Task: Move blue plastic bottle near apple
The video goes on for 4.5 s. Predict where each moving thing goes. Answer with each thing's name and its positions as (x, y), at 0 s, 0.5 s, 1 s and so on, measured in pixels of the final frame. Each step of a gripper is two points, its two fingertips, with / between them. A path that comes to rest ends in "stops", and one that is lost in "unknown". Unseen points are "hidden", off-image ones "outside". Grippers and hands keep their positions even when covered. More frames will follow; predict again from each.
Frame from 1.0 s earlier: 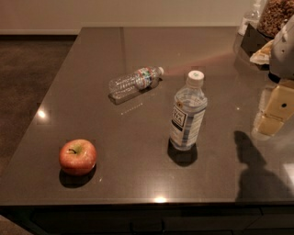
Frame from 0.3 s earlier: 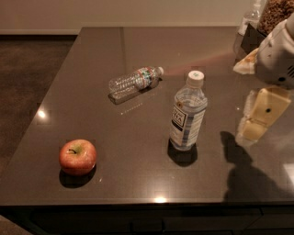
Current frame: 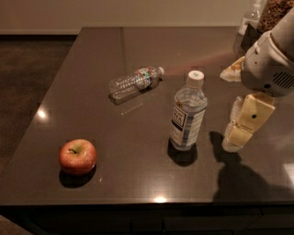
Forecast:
clear plastic bottle with blue and white label: (188, 114) (188, 114) (188, 114) (185, 113) (181, 112) (166, 116) (151, 121) (139, 126) (132, 130) (130, 131)
robot gripper: (227, 148)/(220, 76) (203, 152)/(201, 82) (186, 149)/(189, 84) (172, 133)/(179, 89) (166, 122)/(174, 97) (151, 127)/(160, 101) (137, 131)/(145, 106) (125, 136)/(133, 110) (119, 140)/(127, 114) (115, 141)/(124, 116)

